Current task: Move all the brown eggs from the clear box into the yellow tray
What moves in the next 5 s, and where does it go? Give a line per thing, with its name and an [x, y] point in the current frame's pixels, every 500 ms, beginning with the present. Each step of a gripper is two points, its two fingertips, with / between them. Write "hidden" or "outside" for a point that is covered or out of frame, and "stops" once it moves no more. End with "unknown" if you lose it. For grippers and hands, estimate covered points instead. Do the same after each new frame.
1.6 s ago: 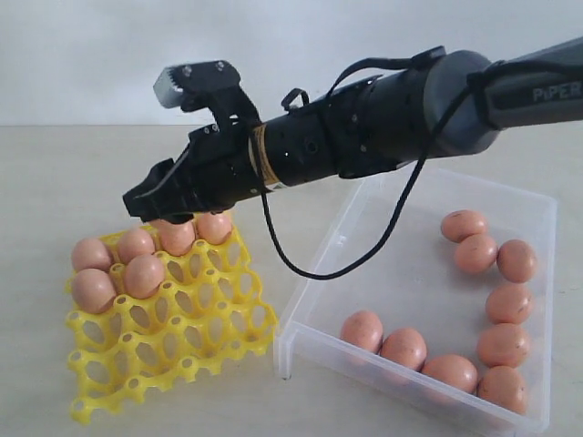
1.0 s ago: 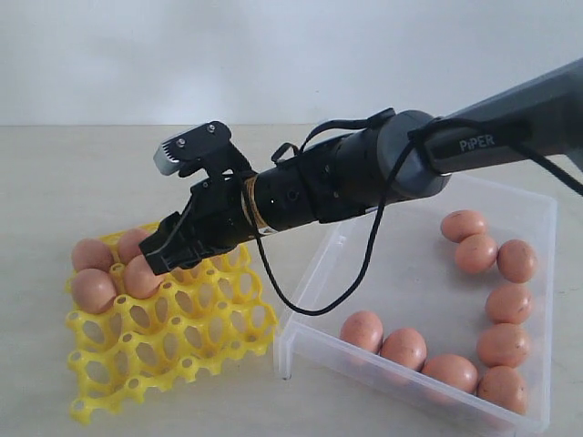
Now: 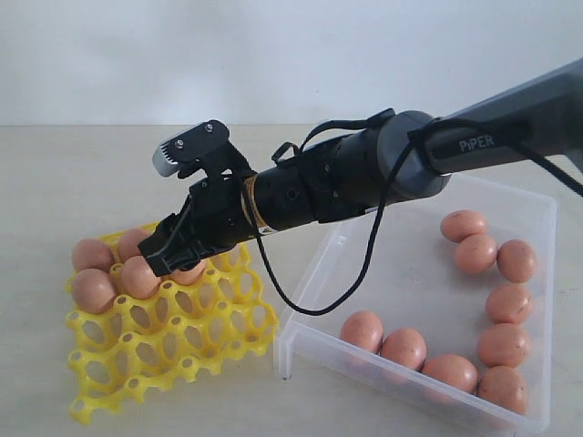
brown egg: [464, 226] [464, 226] [464, 226] [464, 226] [464, 226] [464, 226] [464, 226] [464, 226] [465, 234] [427, 212] [304, 194]
brown egg: [475, 254] [475, 254] [475, 254] [475, 254] [475, 254] [475, 254] [475, 254] [475, 254] [478, 262] [479, 269] [467, 272]
robot's right gripper: [142, 251]/[173, 227] [125, 238]/[152, 226] [101, 111]/[102, 111] outside [471, 101]/[471, 101] [439, 199]/[444, 192] [424, 221]/[438, 191] [446, 224]/[458, 194] [439, 254]/[453, 227] [417, 232]/[440, 217] [260, 146]/[289, 144]

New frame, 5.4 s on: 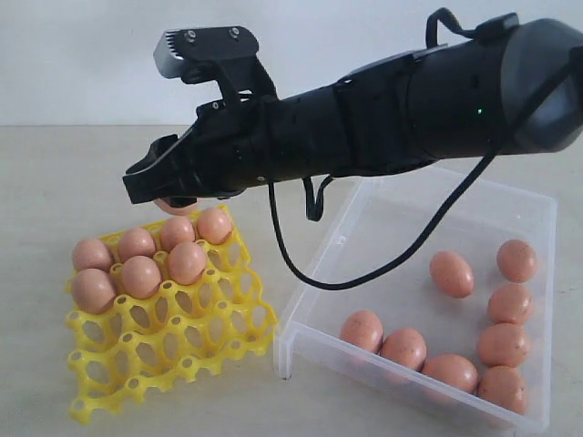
brown egg: [175, 194] hidden hidden [232, 35] [226, 50] [209, 187] [214, 237] [223, 240] [224, 245] [225, 249] [225, 250]
robot's right gripper: [134, 177]/[171, 163] [107, 197]/[141, 174] [193, 177]/[211, 140] [229, 2]/outside [156, 3]/[200, 11] [197, 126]/[212, 139] [176, 253]/[199, 237] [193, 231]/[219, 219] [194, 230]/[220, 219] [188, 233]/[226, 216] [187, 232]/[226, 217]

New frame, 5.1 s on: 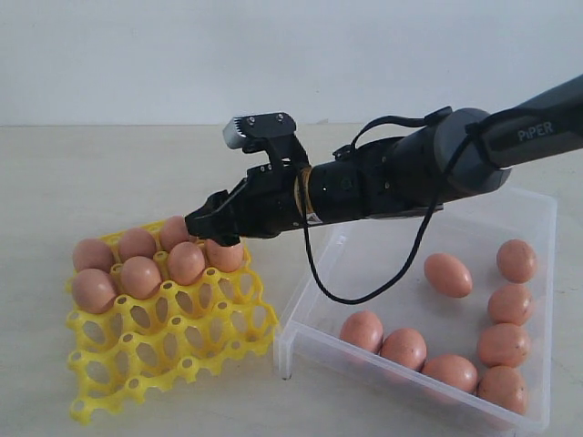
brown egg: [448, 275] [448, 275] [448, 274] [450, 273] [448, 274] [448, 274] [452, 275] [456, 278] [403, 204] [135, 143] [52, 259]
robot's right gripper: [188, 227]/[223, 214] [190, 144]/[190, 144] [269, 28]/[269, 27] [528, 64]/[529, 63] [509, 222]/[510, 222] [459, 227]/[498, 214] [425, 259]/[458, 247] [427, 279]/[456, 269] [389, 200]/[421, 200] [94, 135]/[141, 117] [21, 285]/[69, 265]

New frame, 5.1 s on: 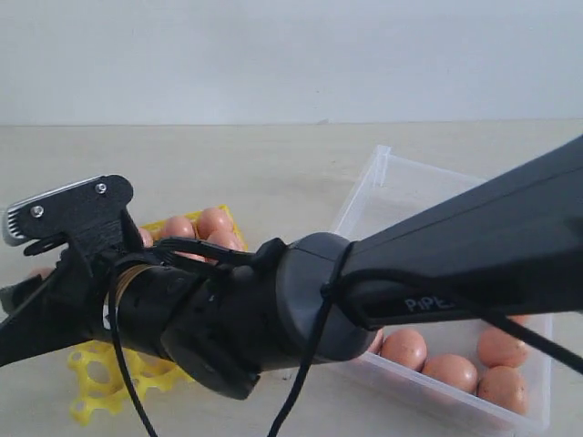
brown egg: [47, 291] hidden hidden hidden hidden hidden [97, 329] stops
robot's right gripper: [7, 300]/[54, 276] [52, 290]/[94, 268] [53, 302]/[93, 278] [60, 311]/[99, 287] [59, 313]/[102, 288] [57, 309]/[102, 288] [25, 201]/[65, 181] [356, 157]/[357, 157] [466, 245]/[466, 245] [426, 290]/[438, 251] [451, 353]/[438, 311]

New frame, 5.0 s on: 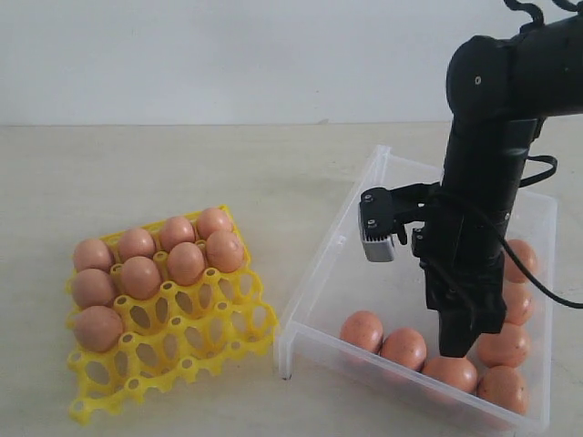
brown egg: [449, 378] [449, 378] [445, 383] [440, 391] [415, 381] [398, 305] hidden [433, 6] hidden hidden [98, 162]
brown egg: [362, 334] [362, 334] [360, 340] [354, 349] [332, 340] [332, 336] [366, 329] [416, 318] [435, 313] stops
brown egg: [403, 353] [403, 353] [401, 360] [398, 365] [374, 356] [377, 339] [405, 319] [453, 309] [473, 308] stops
brown egg: [516, 260] [516, 260] [518, 264] [521, 272] stops
clear plastic box: [424, 291] [424, 291] [424, 297] [424, 303] stops
robot's right gripper: [451, 353]/[438, 311] [446, 367]/[431, 326] [467, 408]/[447, 366] [466, 424]/[449, 386] [436, 415]/[428, 381] [407, 351]/[421, 325] [368, 256]/[401, 254] [397, 98]/[434, 104] outside outside [54, 166]/[93, 146]

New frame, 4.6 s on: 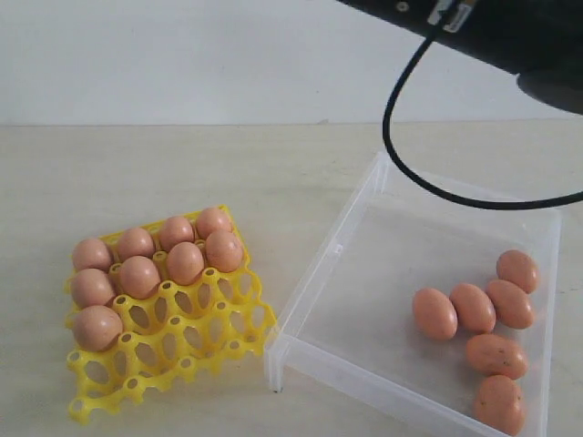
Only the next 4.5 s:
brown egg: hidden [98, 162] [112, 210] [126, 257] [137, 297] [134, 307] [140, 311] stops
robot's right gripper: outside [71, 202]/[107, 183] [89, 321]/[120, 302] [118, 326]/[150, 308] [118, 328]/[154, 308] [113, 329]/[155, 304] [116, 307]/[158, 279] [323, 159]/[371, 130] [421, 289]/[467, 266] [403, 295]/[446, 274]

